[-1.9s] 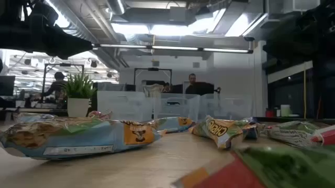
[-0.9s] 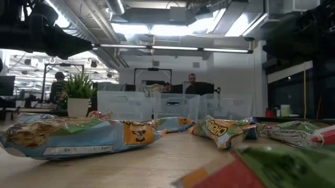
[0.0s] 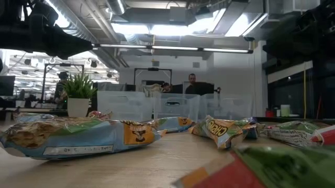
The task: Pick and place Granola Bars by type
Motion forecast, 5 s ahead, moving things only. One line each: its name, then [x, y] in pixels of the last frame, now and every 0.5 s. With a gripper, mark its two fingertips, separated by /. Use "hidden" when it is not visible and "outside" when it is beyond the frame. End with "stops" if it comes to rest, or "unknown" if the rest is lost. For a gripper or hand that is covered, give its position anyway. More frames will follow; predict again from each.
robot's left gripper: [93, 48]/[92, 45] [93, 48]/[92, 45] [93, 47]/[92, 45] [93, 35]/[92, 29] [88, 12]/[87, 6] outside [91, 5]/outside [32, 79]/[9, 63] [41, 112]/[9, 108] [58, 132]/[26, 133] [54, 131]/[36, 132]
robot's right gripper: [275, 32]/[265, 40] [275, 32]/[265, 40] [276, 22]/[266, 32] outside/[268, 13] outside/[270, 2] outside outside outside outside outside outside

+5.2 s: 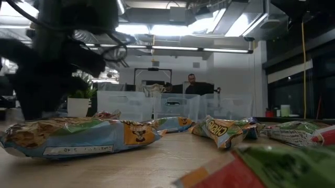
blue granola bar: [38, 116] [109, 27] [123, 7] [135, 33] [134, 78] [130, 104] [129, 114] stops
robot's left gripper: [42, 124]/[36, 124] [110, 31]/[110, 30] outside [137, 44]/[137, 44] [130, 86]/[131, 86] [130, 91]/[133, 90] [157, 48]/[160, 42] outside outside [229, 49]/[245, 33] [236, 114]/[258, 105]

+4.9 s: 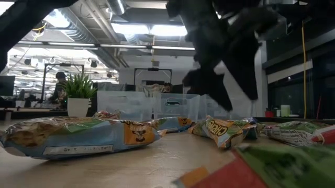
blue granola bar: [248, 128] [250, 130] [252, 128] [252, 126] hidden hidden hidden [122, 18] [129, 58] [128, 96] [124, 111]
green and red granola bar: [301, 134] [309, 135] stops
robot's left gripper: [234, 106]/[255, 95] [248, 131]/[273, 122] [234, 135]/[249, 132] [238, 131]/[243, 130] [238, 35]/[241, 32] outside outside [116, 21]/[118, 21] [128, 65]/[130, 64] [123, 81]/[126, 80] [137, 65]/[144, 60]

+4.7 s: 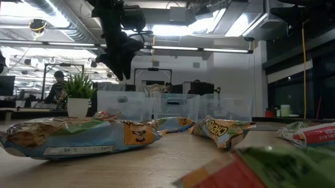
robot's left gripper: [123, 81]/[129, 79] [153, 35]/[160, 24] outside outside [108, 28]/[102, 22] [115, 56]/[102, 53] [118, 92]/[99, 91] [117, 119]/[90, 124] [106, 120]/[99, 121] [148, 16]/[148, 15] outside
robot's right gripper: outside/[272, 3] outside/[273, 1] outside outside outside outside outside/[275, 1] outside/[275, 4] stops

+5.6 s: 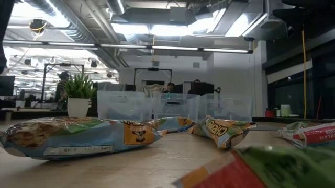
green and red granola bar: [272, 171] [272, 171] [272, 171] [272, 171] [272, 171] [272, 171] [272, 171] [272, 171] [272, 171] [272, 171] [263, 168]
robot's left gripper: outside [181, 60]/[181, 60] [177, 79]/[178, 79] [181, 60]/[186, 57] outside outside outside outside outside [278, 23]/outside [308, 165]/outside
robot's right gripper: outside/[275, 4] outside/[275, 4] outside/[275, 4] outside/[275, 5] outside/[275, 7] outside/[275, 7] outside/[275, 7] outside/[275, 8] outside/[276, 9] outside/[276, 11] [286, 4]/[277, 16]

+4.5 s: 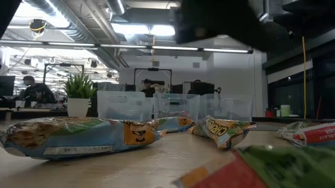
green and red granola bar: [272, 171] [263, 168] [258, 166] [254, 160] [222, 64] hidden hidden hidden [167, 27] [174, 67] [173, 109]
robot's left gripper: [278, 23]/outside [308, 165]/outside outside outside [289, 69]/[299, 63] outside outside outside [178, 27]/[179, 26] [183, 69]/[184, 69] [178, 75]/[182, 73]
robot's right gripper: outside/[276, 11] [286, 4]/[277, 16] stops

